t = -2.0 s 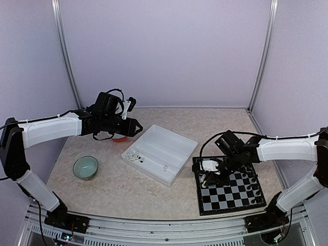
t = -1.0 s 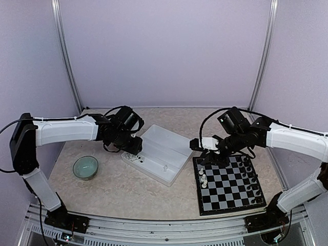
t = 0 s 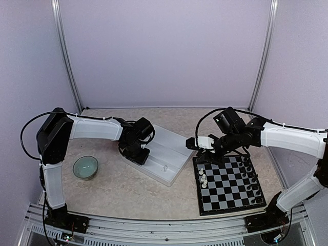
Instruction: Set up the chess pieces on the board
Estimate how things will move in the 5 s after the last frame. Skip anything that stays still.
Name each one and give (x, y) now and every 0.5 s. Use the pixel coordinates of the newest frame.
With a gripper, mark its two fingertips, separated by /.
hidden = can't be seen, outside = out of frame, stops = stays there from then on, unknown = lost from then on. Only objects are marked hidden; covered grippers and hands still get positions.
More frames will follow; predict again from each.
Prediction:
white chess piece: hidden hidden hidden (166, 140) (173, 143) (175, 143) (174, 142) (175, 142) (191, 143) (201, 153) (201, 160)
robot's left gripper: (138, 160)/(144, 163) (140, 161)/(143, 162) (146, 149)/(149, 151) (162, 142)/(165, 144) (174, 146)/(176, 148) (174, 145)/(176, 148) (172, 144)/(175, 147) (170, 141)/(177, 148) (153, 120)/(162, 128) (139, 121)/(148, 126) (140, 121)/(148, 127)
robot's right gripper: (198, 163)/(197, 156) (197, 164)/(197, 157) (192, 130)/(193, 126) (181, 134)/(181, 132) (176, 141)/(175, 141) (176, 143)/(175, 142) (176, 143)/(176, 143) (176, 143)/(176, 143) (193, 141)/(194, 141) (205, 153)/(205, 152) (203, 159)/(203, 159)

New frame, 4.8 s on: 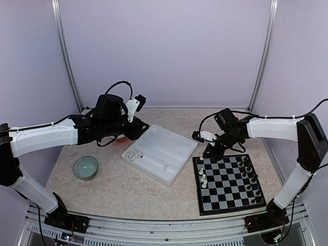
white chess piece: (202, 157) (200, 163) (200, 165) (201, 166) stops
robot's left gripper: (140, 121)/(148, 126) (140, 121)/(148, 127) (140, 122)/(148, 127) (140, 122)/(149, 127) (140, 122)/(149, 127) (140, 134)/(148, 137) (135, 151)/(143, 153) (130, 155)/(138, 159) (131, 158)/(136, 161) (135, 157)/(138, 159) (150, 152)/(153, 153)
robot's right gripper: (204, 157)/(204, 156) (202, 163)/(202, 162) (202, 165)/(202, 164) (203, 165)/(203, 164) (202, 166)/(203, 162) (203, 146)/(204, 143) (202, 145)/(203, 142) (202, 147)/(203, 143) (202, 148)/(203, 144) (200, 145)/(201, 142) (183, 140)/(184, 138)

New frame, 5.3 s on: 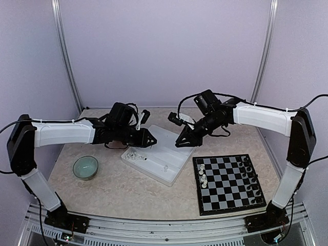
white chess piece: (151, 146) (155, 142) (155, 134) (154, 132) (154, 133) (154, 135) (179, 150) (203, 178) (207, 192) (206, 198) (206, 199)
robot's left gripper: (153, 142)/(155, 142) (154, 138)/(155, 136) (154, 131)/(153, 128) (153, 130)/(153, 127) (154, 130)/(154, 127) (154, 133)/(153, 126) (135, 122)/(137, 116) (130, 130)/(134, 126) (125, 131)/(130, 127) (123, 132)/(127, 128) (123, 134)/(127, 130)
robot's right gripper: (176, 146)/(177, 143) (163, 147)/(165, 140) (157, 142)/(160, 132) (156, 139)/(159, 131) (154, 137)/(157, 131) (156, 134)/(157, 133) (181, 144)/(182, 142) (210, 181)/(209, 179) (216, 195)/(215, 194) (212, 198)/(212, 197) (213, 199)/(211, 196)

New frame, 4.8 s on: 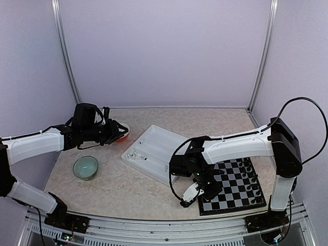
robot's left gripper: (123, 134)/(127, 130) (123, 136)/(127, 132) (123, 136)/(127, 133) (126, 120)/(132, 119) (114, 123)/(121, 123) (114, 122)/(121, 122) (114, 122)/(121, 122) (114, 122)/(121, 122) (114, 122)/(121, 122) (117, 125)/(124, 125) (142, 130)/(149, 132)
robot's right gripper: (213, 198)/(211, 196) (212, 199)/(209, 196) (211, 201)/(207, 196) (207, 184)/(204, 176) (212, 198)/(208, 188) (206, 206)/(203, 196) (205, 200)/(204, 198) (205, 199)/(204, 198) (206, 198)/(205, 196) (208, 199)/(206, 191) (211, 175)/(211, 167)

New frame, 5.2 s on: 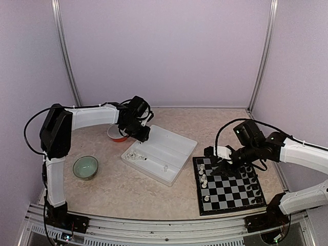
robot's left gripper: (142, 136)/(147, 139) (140, 141)/(145, 145) (142, 140)/(147, 145) (140, 142)/(145, 146) (137, 145)/(144, 148) (138, 145)/(144, 147) (142, 143)/(148, 145) (139, 144)/(145, 145) (138, 145)/(142, 146) (137, 147)/(139, 147) (157, 133)/(159, 134)
robot's right gripper: (211, 174)/(212, 166) (211, 173)/(212, 165) (211, 174)/(212, 166) (211, 174)/(212, 166) (212, 175)/(212, 167) (212, 175)/(212, 167) (212, 176)/(212, 168) (212, 176)/(212, 168) (212, 175)/(212, 167) (211, 170)/(212, 163) (200, 127)/(202, 122)

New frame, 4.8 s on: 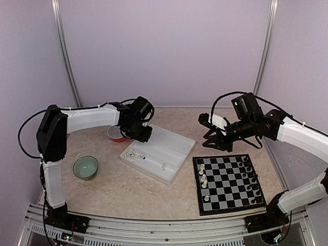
white chess pawn: hidden (173, 135) (178, 136) (179, 137) (187, 137) (200, 138) (209, 149) (207, 157) (206, 160) stops
robot's left gripper: (144, 138)/(146, 139) (170, 136)/(172, 138) (176, 138)/(178, 140) (177, 139)/(179, 141) (178, 139)/(180, 142) (156, 123)/(163, 130) (144, 123)/(152, 128) (142, 123)/(150, 128) (142, 124)/(149, 129) (141, 124)/(149, 129) (138, 130)/(145, 132)
robot's right gripper: (204, 144)/(205, 137) (192, 123)/(194, 121) (185, 134)/(184, 134) (180, 137)/(180, 137) (179, 137)/(179, 137) (203, 136)/(203, 136) (210, 149)/(211, 148) (207, 156)/(207, 155) (206, 160)/(206, 159) (206, 161)/(207, 158) (206, 138)/(209, 133)

